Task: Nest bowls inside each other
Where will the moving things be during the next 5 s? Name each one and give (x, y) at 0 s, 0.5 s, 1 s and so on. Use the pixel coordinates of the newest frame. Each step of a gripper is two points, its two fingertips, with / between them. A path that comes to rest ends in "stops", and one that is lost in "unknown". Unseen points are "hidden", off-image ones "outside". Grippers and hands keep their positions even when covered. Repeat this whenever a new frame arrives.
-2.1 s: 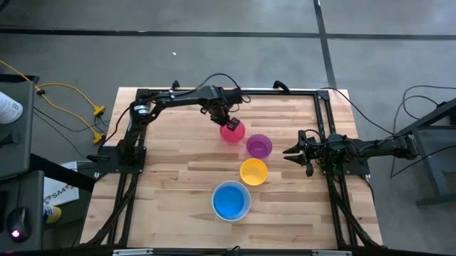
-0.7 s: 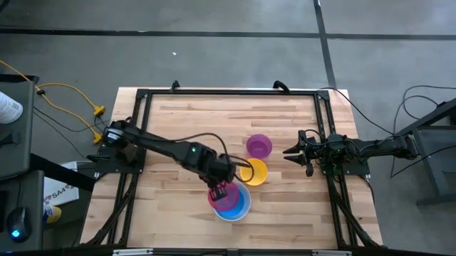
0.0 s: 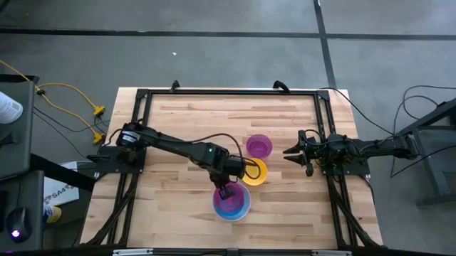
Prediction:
robot's left gripper: (223, 183)/(223, 183) (224, 184)/(224, 184) (225, 188)/(226, 188) (226, 187)/(226, 188) (227, 189)/(227, 190) (227, 189)/(228, 190) (234, 177)/(235, 179) (236, 162)/(237, 164) (229, 145)/(229, 147) (230, 151)/(230, 152) (218, 157)/(218, 158)

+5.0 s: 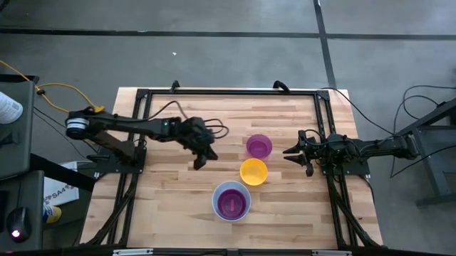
robot's left gripper: (218, 157)/(218, 158) (203, 157)/(202, 158) (193, 156)/(193, 157) (190, 156)/(189, 158) (187, 157)/(186, 158) (184, 158)/(183, 159) (182, 153)/(182, 154) (183, 146)/(184, 147) (181, 146)/(181, 148) (182, 142)/(182, 143) (183, 142)/(183, 143)

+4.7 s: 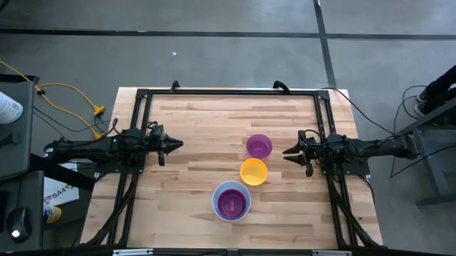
robot's right gripper: (283, 158)/(282, 154) (283, 158)/(282, 154) (283, 158)/(282, 154) (283, 158)/(282, 154) (283, 158)/(282, 154) (283, 158)/(282, 154) (283, 157)/(282, 153) (283, 156)/(282, 152) (284, 148)/(284, 144) (276, 142)/(276, 138) (264, 140)/(265, 136)

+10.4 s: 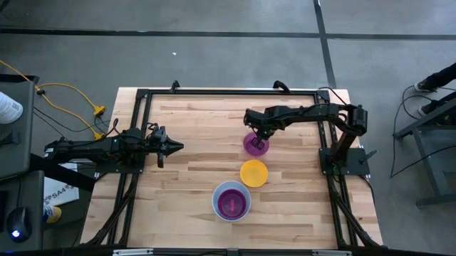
purple bowl: (256, 144) (247, 137) (247, 153) (247, 168) (244, 180) (239, 192) (235, 199) (232, 203) (231, 206) stops
robot's right gripper: (262, 134)/(262, 134) (252, 126)/(252, 126) (251, 140)/(251, 140) (250, 157)/(250, 157) (246, 164)/(246, 164) (239, 177)/(239, 177) (236, 184)/(236, 184) (234, 189)/(234, 189) (232, 192)/(232, 192) (230, 194)/(230, 193) (227, 192)/(227, 191)

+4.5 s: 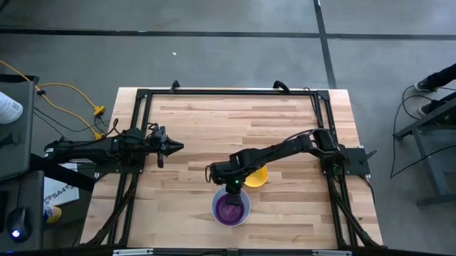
robot's right gripper: (230, 194)/(230, 193) (227, 192)/(227, 191) (236, 166)/(238, 161) (253, 165)/(255, 160) (260, 165)/(263, 161) (260, 164)/(263, 160) (262, 166)/(264, 162) (260, 167)/(262, 164) (261, 166)/(261, 164) (261, 165)/(261, 165) (258, 161)/(258, 161)

